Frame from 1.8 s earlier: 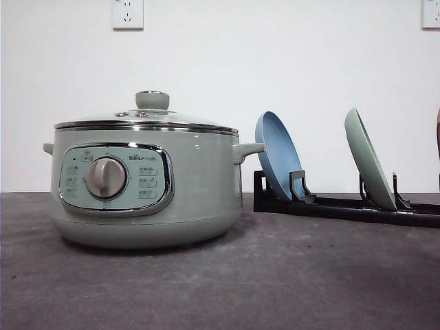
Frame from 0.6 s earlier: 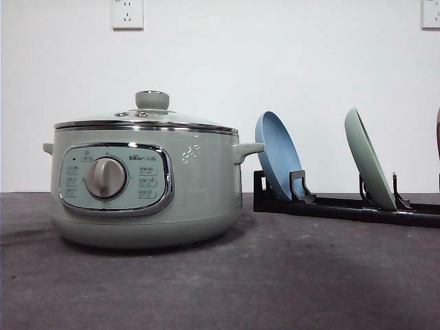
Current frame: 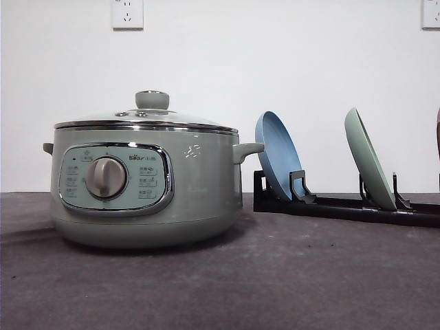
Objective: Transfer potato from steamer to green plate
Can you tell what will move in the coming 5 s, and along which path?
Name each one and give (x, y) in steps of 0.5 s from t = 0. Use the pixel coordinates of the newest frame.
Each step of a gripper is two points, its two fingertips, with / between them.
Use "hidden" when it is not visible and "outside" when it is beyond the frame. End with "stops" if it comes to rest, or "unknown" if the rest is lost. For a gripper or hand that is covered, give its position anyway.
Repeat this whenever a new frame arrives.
green plate: (370, 159) (370, 159) (370, 159) (370, 159) (370, 159) (370, 159) (370, 159) (370, 145) (370, 110) (370, 75) (373, 90)
right gripper: outside outside outside outside (386, 36)/(389, 38) (368, 64)/(380, 70) (349, 92)/(372, 101) (339, 95)/(364, 104) (340, 60)/(359, 64) (342, 25)/(353, 24) (346, 52)/(354, 48)

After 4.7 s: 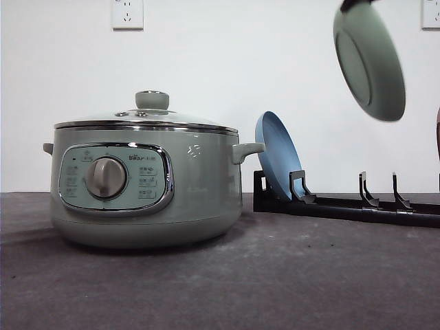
green plate: (370, 60) (374, 110) (379, 160) (382, 205) (377, 250) (377, 265) stops
left gripper: outside outside outside outside outside outside outside outside outside (92, 49)/(146, 12) (121, 89)/(173, 68)
right gripper: (342, 11)/(351, 8) (348, 79)/(356, 74) (353, 148)/(360, 140) (356, 210)/(362, 200) (342, 270)/(348, 254) (275, 224)/(330, 209) (326, 97)/(371, 107) (429, 36)/(439, 41) outside outside outside

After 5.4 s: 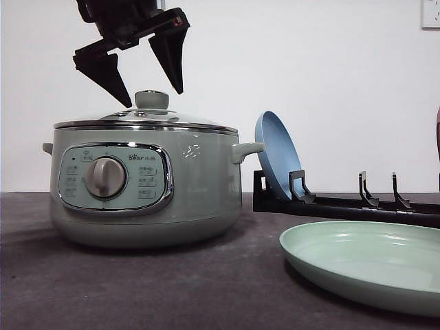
glass steamer lid: (146, 117) (146, 117) (146, 117) (148, 79) (147, 56) (82, 65) (30, 70) (14, 72) stops
left gripper: (130, 107)/(181, 93) (139, 105)/(173, 96) (140, 107)/(170, 106) (136, 63)/(170, 62) (132, 34)/(168, 35) (71, 45)/(105, 48) (18, 50)/(52, 55) (1, 51)/(34, 56) stops
right gripper: outside outside outside outside outside outside outside outside outside (117, 87)/(168, 105) (116, 140)/(158, 147)

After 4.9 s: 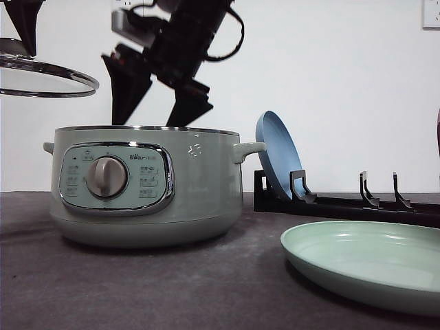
brown potato: hidden hidden hidden (155, 107) (194, 45) hidden hidden (433, 131) (420, 202) (406, 243) (400, 248)
right gripper: (115, 133)/(159, 140) (119, 169)/(155, 172) (128, 183)/(152, 179) (133, 137)/(160, 131) (173, 49)/(202, 43) outside outside (417, 140)/(439, 136) (391, 205)/(426, 201) (371, 243)/(412, 238) (358, 246)/(426, 241)

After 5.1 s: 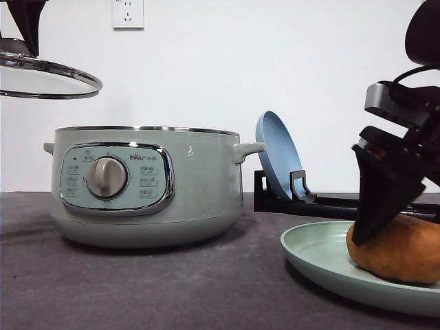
glass steamer lid: (16, 72) (16, 72) (19, 72) (34, 72) (69, 71) (114, 67) (129, 83) (140, 95) (144, 103) (148, 110) (149, 114)
left gripper: (2, 51)/(36, 56) (2, 51)/(36, 56) (5, 51)/(40, 56) (21, 50)/(56, 55) (56, 48)/(91, 53) (104, 41)/(140, 45) (121, 58)/(155, 61) (132, 72)/(166, 75) (136, 85)/(169, 86) (141, 97)/(172, 97) (140, 104)/(175, 101)
right gripper: (356, 245)/(430, 241) (345, 84)/(417, 125) outside outside outside outside outside outside outside outside outside

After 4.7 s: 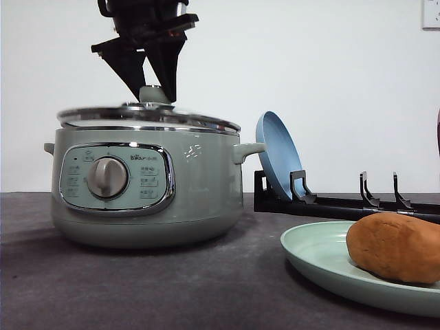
left gripper: (142, 102)/(173, 102) (139, 105)/(176, 101) (136, 109)/(179, 100) (133, 111)/(181, 99) outside outside outside outside outside outside outside

